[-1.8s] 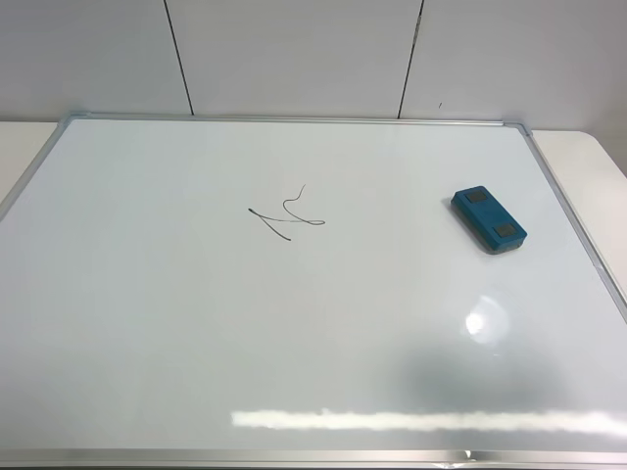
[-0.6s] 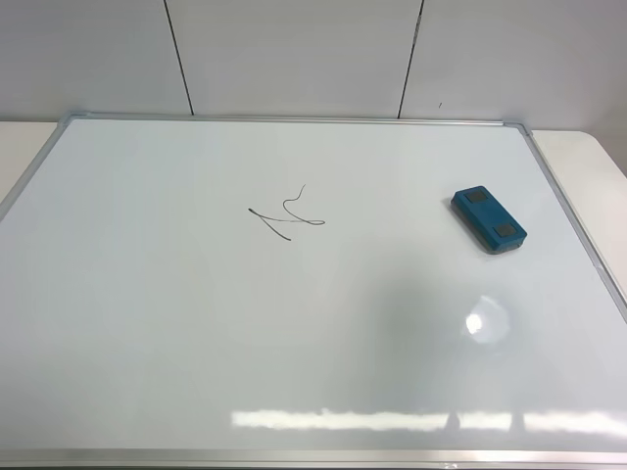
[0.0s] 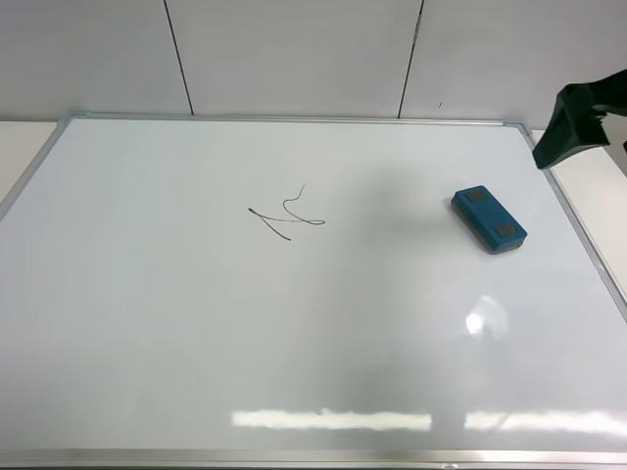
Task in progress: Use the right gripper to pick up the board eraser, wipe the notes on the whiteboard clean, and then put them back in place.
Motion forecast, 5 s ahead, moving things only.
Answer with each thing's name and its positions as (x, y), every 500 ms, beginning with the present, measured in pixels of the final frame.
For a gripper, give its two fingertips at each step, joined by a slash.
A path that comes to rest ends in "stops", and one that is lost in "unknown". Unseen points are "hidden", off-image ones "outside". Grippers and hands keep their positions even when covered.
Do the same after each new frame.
blue board eraser: (489, 219) (489, 219) (489, 219) (489, 219) (489, 219) (488, 219) (485, 219) (480, 217) (472, 221) (416, 197) (350, 198)
black robot gripper: (539, 168)/(625, 155) (498, 181)/(574, 168) (471, 201)/(537, 186) (460, 211)/(522, 196) (453, 217)/(514, 200) (446, 229)/(504, 211) (456, 225)/(498, 212) (459, 221)/(493, 211) (450, 224)/(486, 214) (395, 200)/(431, 189) (329, 202)/(365, 188)

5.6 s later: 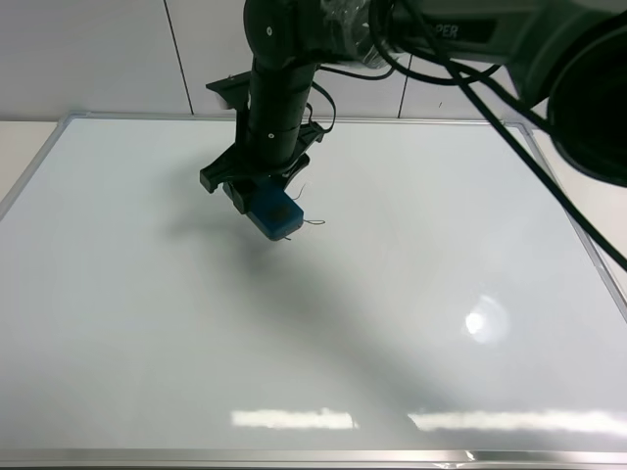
blue board eraser: (264, 207) (250, 227) (264, 222) (277, 218) (309, 208) (342, 199) (314, 212) (274, 222) (283, 203) (324, 191) (406, 187)
black robot gripper: (243, 213)/(277, 197) (229, 235)/(263, 217) (243, 231)/(276, 213) (257, 227)/(290, 210) (290, 217)/(322, 201) (322, 206)/(355, 193) (295, 221)/(326, 204) (254, 234)/(286, 213) (262, 215)/(296, 196) (301, 201)/(338, 185) (381, 194)/(420, 181)

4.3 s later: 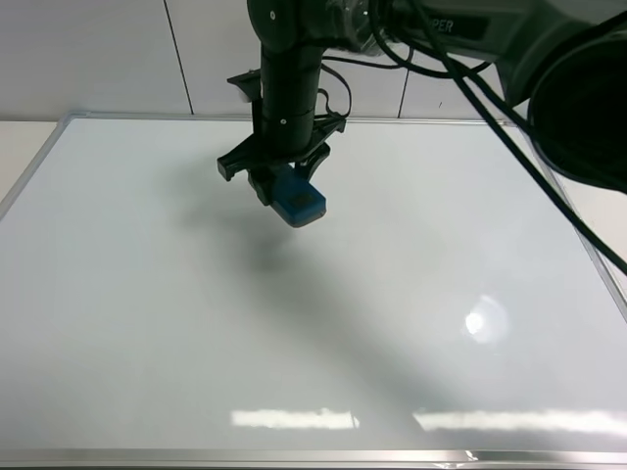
blue board eraser: (288, 193) (370, 189) (454, 208) (540, 245) (532, 262) (526, 270) (521, 278) (518, 281) stops
black robot gripper: (266, 205)/(302, 186) (346, 197)/(384, 183) (427, 213)/(470, 203) (510, 248)/(559, 242) (502, 260)/(550, 256) (497, 269)/(545, 265) (493, 277)/(540, 274) (479, 279)/(547, 276) (473, 241)/(550, 242) (520, 145)/(582, 149) (586, 58)/(625, 63)

